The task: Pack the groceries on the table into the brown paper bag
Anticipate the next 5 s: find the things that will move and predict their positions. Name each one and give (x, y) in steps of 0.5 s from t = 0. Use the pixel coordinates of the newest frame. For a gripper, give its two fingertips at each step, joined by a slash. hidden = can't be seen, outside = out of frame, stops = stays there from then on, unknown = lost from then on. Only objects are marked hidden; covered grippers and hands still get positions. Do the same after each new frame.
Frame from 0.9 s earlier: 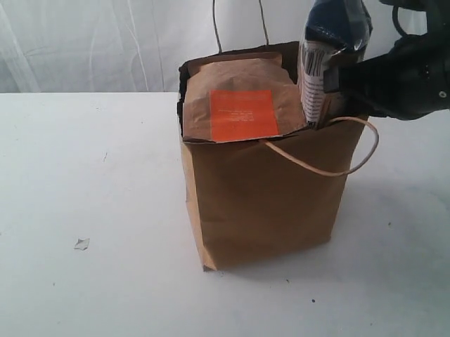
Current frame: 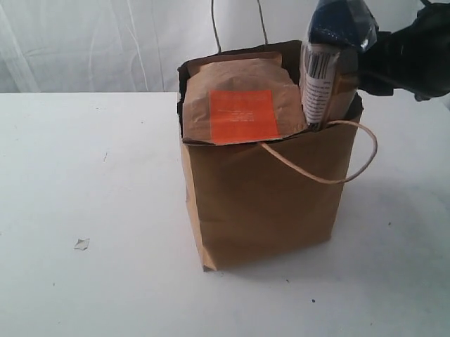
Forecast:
blue and clear pasta packet: (330, 90) (330, 89) (331, 87) (344, 114) (362, 153) (380, 191) stops
brown pouch with orange label: (243, 104) (243, 104) (244, 104) (249, 111) (256, 120) (262, 130) stops
brown paper bag: (266, 160) (266, 160) (266, 160) (265, 163) (263, 168) (262, 172) stops
robot's right gripper: (338, 79)/(374, 79) (343, 57)/(381, 57) (361, 58)/(401, 55) (371, 47)/(412, 43) (382, 19)/(424, 15) (383, 25)/(424, 20) outside outside outside outside outside

